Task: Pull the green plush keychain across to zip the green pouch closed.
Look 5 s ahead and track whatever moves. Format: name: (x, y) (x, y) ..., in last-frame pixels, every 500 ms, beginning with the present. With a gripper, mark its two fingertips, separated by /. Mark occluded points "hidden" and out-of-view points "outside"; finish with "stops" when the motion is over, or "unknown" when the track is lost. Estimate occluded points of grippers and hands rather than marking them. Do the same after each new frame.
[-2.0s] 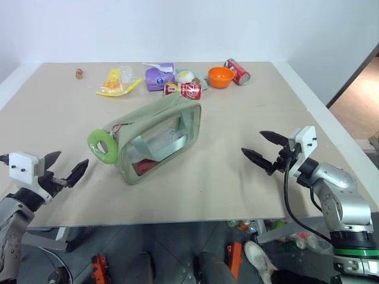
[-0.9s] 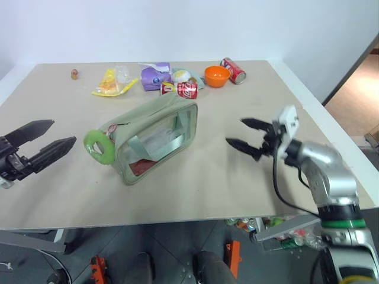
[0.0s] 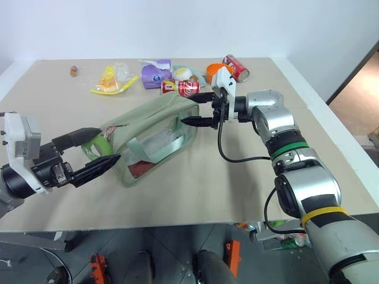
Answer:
green pouch: (153, 138) (153, 136) (166, 137) (183, 143) (183, 143) stops
green plush keychain: (98, 149) (94, 140) (107, 127) (126, 130) (127, 129) (129, 127) (130, 126) (158, 91) (179, 97) (174, 105) (169, 112)
left gripper: (102, 130)/(121, 155) (107, 127)/(126, 151) (111, 121)/(130, 143) (110, 119)/(128, 136) (109, 126)/(124, 136) (123, 126)/(130, 133) (128, 126)/(130, 130) (151, 82)/(153, 86) (168, 93)/(173, 100) (154, 111)/(162, 122) (139, 129)/(152, 144)
right gripper: (187, 98)/(181, 121) (191, 104)/(186, 112) (209, 116)/(203, 124) (227, 128)/(221, 135) stops

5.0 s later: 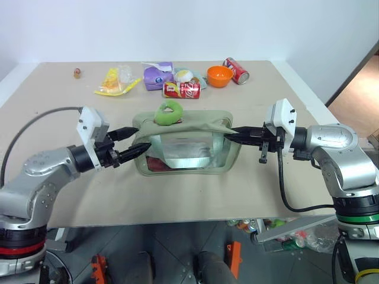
green pouch: (186, 143) (187, 143) (191, 144) (194, 146) (194, 146) (193, 143) (198, 137) stops
green plush keychain: (169, 112) (169, 111) (173, 112) (176, 112) (175, 111) (180, 97) (211, 98) (223, 81) (233, 70) (272, 104) hidden
left gripper: (139, 129)/(152, 144) (150, 133)/(152, 134) (153, 134)/(155, 137) (156, 134)/(159, 136) (156, 133)/(159, 135) (156, 129)/(158, 131) (160, 122)/(163, 125) (161, 127)/(164, 129) stops
right gripper: (230, 129)/(224, 136) (230, 130)/(224, 137) (194, 61)/(184, 101) (174, 89)/(168, 121) (171, 110)/(169, 122) (179, 98)/(175, 106) (215, 96)/(210, 104) (225, 76)/(220, 83) (235, 63)/(229, 71) (274, 98)/(269, 104) (244, 140)/(241, 144)

